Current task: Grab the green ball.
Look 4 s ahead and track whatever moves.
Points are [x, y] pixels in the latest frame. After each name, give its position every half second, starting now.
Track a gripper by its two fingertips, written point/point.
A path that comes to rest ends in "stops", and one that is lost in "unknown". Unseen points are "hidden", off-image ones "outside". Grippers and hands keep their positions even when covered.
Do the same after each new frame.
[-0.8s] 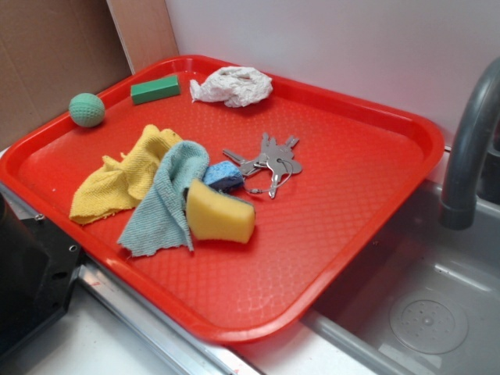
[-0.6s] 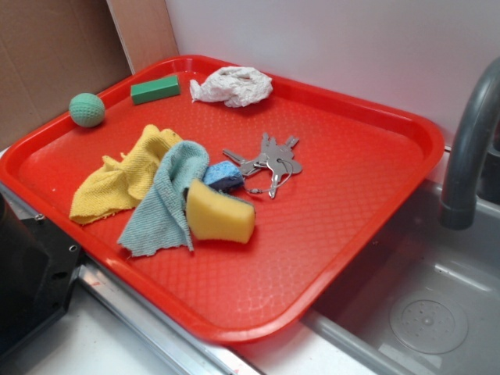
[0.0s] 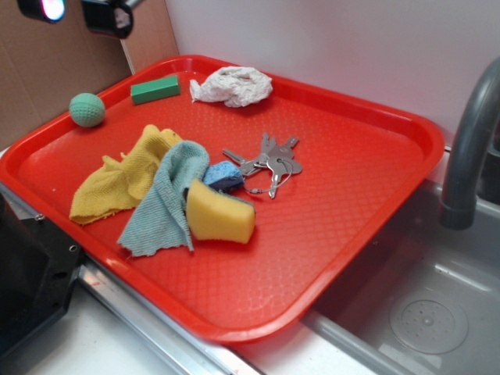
green dimpled ball: [87, 110] [87, 110] [87, 110] [87, 110] [87, 110] [87, 110] [84, 111] [78, 115] [72, 118]
robot's right gripper: [62, 19]/[116, 30] [137, 15]/[195, 12] [140, 21]/[196, 13] [100, 39]/[153, 20] [72, 63]/[123, 42] [66, 88]/[117, 72] [74, 105]/[123, 90] [67, 111]/[105, 102] [64, 110]/[83, 105]

